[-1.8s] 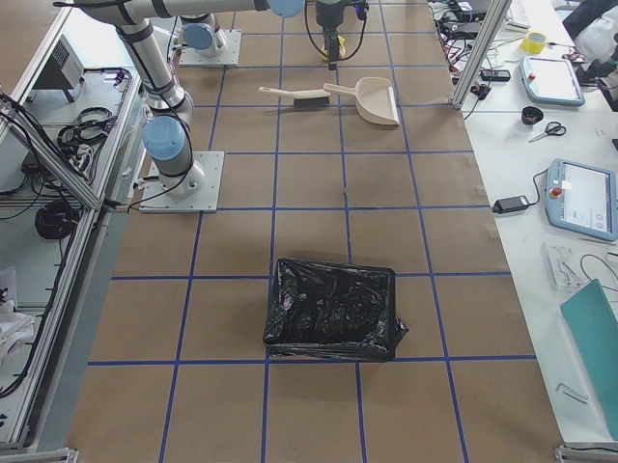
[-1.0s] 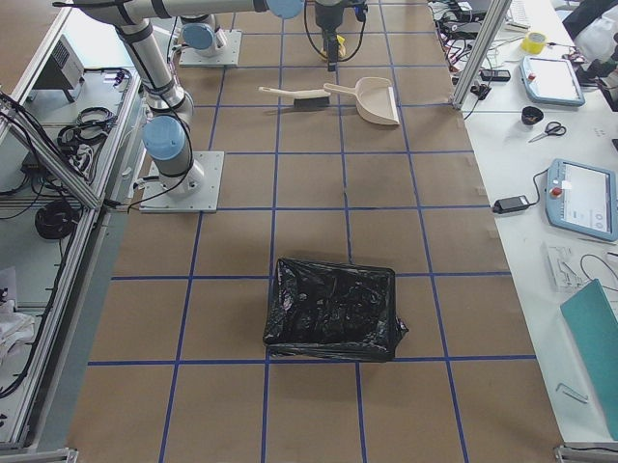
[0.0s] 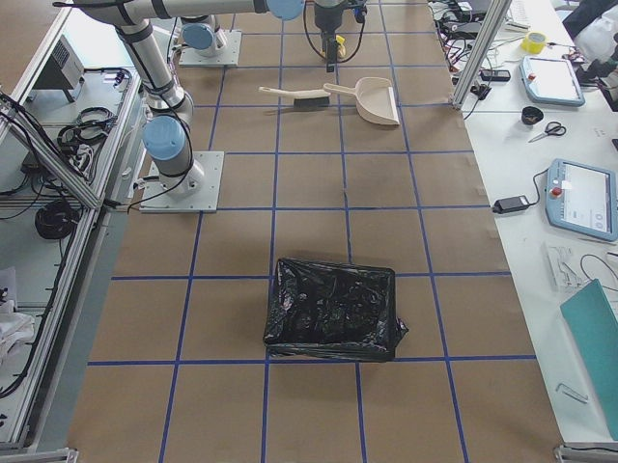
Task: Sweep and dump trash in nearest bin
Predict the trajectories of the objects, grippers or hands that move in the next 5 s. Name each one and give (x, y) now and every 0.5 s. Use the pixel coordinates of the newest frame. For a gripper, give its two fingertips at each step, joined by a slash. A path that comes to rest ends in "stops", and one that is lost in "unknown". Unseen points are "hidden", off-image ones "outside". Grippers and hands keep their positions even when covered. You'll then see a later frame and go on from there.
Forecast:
robot's left gripper: outside outside outside outside outside outside/(353, 9) (362, 28)/(363, 41) (359, 58)/(358, 72) (349, 74)/(346, 88) (341, 81)/(337, 95) (338, 86)/(335, 97)
robot's right gripper: (326, 54)/(330, 72) (324, 56)/(328, 75) (322, 56)/(326, 75) (295, 55)/(302, 71) (274, 75)/(278, 90) (270, 85)/(274, 100) (267, 84)/(272, 99) (267, 92)/(270, 100) (268, 94)/(269, 99) stops

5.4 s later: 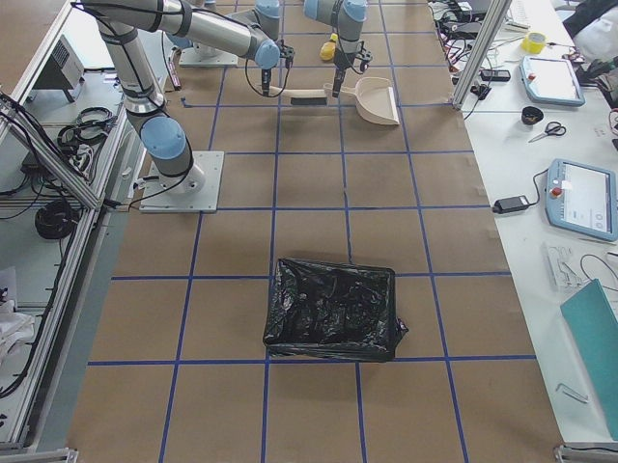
beige hand brush with dark bristles: (296, 95) (295, 97) (293, 98) (293, 93) (297, 82) (301, 71) (305, 61) (307, 54) (309, 49) (311, 46) (317, 40)
beige dustpan: (370, 99) (372, 101) (379, 90) (390, 56) (374, 36) (358, 16) (344, 1) (339, 9) (339, 16) (342, 21) (343, 22)
orange-brown bread roll: (328, 51) (328, 51) (328, 51) (328, 51) (328, 51) (328, 51) (328, 51) (329, 50) (330, 49) (332, 46) (337, 36)
yellow sponge piece: (337, 40) (337, 40) (337, 40) (337, 40) (337, 40) (337, 40) (337, 40) (337, 40) (338, 39) (341, 36) (349, 31)
robot's left gripper: (337, 88)/(334, 98) (337, 92)/(335, 97) (345, 80)/(343, 85) (364, 32)/(361, 36) outside outside outside outside outside (346, 0)/(339, 0) (347, 2)/(341, 2)
robot's right gripper: (265, 92)/(265, 96) (265, 90)/(264, 94) (263, 87)/(260, 91) (269, 78)/(265, 82) (276, 61)/(272, 64) (282, 51)/(278, 54) (283, 48)/(279, 51) (284, 42)/(280, 45) (286, 38)/(282, 41) (286, 36)/(283, 39) (290, 33)/(288, 37)

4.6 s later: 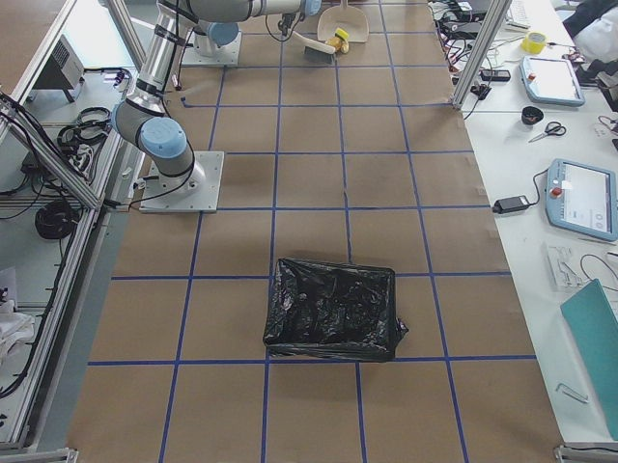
beige hand brush with dark bristles: (312, 44) (318, 39) (320, 37) (319, 37) (317, 37) (324, 37) (337, 36) (340, 34) (337, 39) (331, 51) (321, 71)
beige dustpan: (343, 21) (344, 23) (344, 23) (344, 23) (344, 23) (344, 23) (344, 23) (344, 23) (346, 21) (349, 18) (356, 9)
orange-brown bread roll: (333, 44) (338, 34) (340, 29) (339, 26) (338, 24) (338, 23) (339, 23) (337, 22) (337, 20) (340, 18) (344, 10)
yellow sponge piece: (342, 34) (351, 31) (354, 30) (353, 31) (353, 32) (353, 31) (354, 28) (353, 27) (353, 25) (353, 22) (358, 12)
pale yellow food scrap: (345, 46) (350, 44) (352, 42) (354, 42) (356, 42) (358, 39) (362, 33) (362, 29) (363, 26) (364, 23) (368, 12)
robot's right gripper: (287, 35)/(284, 38) (290, 33)/(289, 37) (295, 37)/(295, 41) (295, 36)/(296, 41) (288, 28)/(286, 32) (296, 28)/(294, 32) (309, 28)/(307, 32) (314, 38)/(315, 42) (311, 37)/(312, 41) (301, 46)/(303, 50) (290, 73)/(291, 77)

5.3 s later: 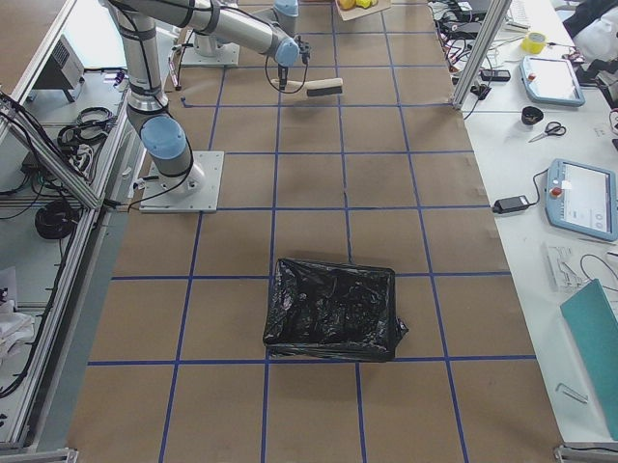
beige hand brush with dark bristles: (314, 87) (310, 90) (306, 93) (302, 96) stops
robot's right gripper: (281, 86)/(281, 90) (271, 92)/(271, 97) (268, 92)/(268, 96) (268, 92)/(267, 96) (268, 92)/(267, 96) (268, 91)/(267, 95) (268, 91)/(267, 97) (272, 83)/(268, 97) (284, 53)/(281, 69) (285, 18)/(285, 35) (308, 26)/(311, 43)

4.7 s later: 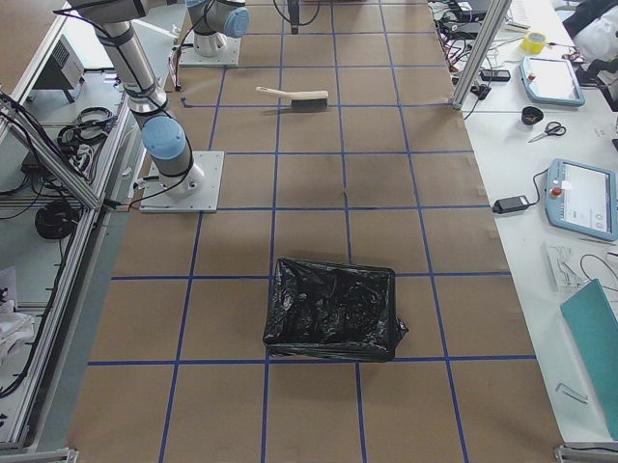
beige dustpan: hidden hidden hidden hidden (403, 11) (390, 40) (384, 60) (377, 80) (373, 92) (370, 97) (369, 98)
robot's left gripper: outside outside outside outside outside (356, 28)/(354, 32) (348, 52)/(346, 57) (344, 68)/(343, 74) (340, 77)/(339, 82) (338, 81)/(337, 87) (337, 83)/(337, 88)
robot's right gripper: (293, 19)/(294, 35) (318, 35)/(321, 52) (326, 43)/(327, 62) stops

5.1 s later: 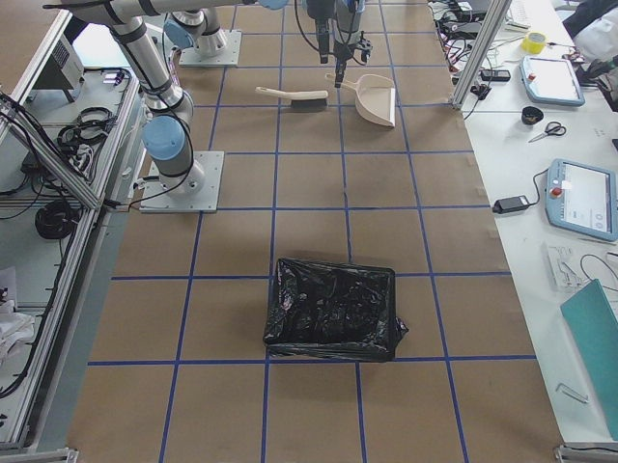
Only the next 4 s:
robot's left gripper: (337, 83)/(336, 89) (337, 82)/(335, 91) (339, 69)/(337, 84) (355, 34)/(358, 46) outside outside outside outside outside

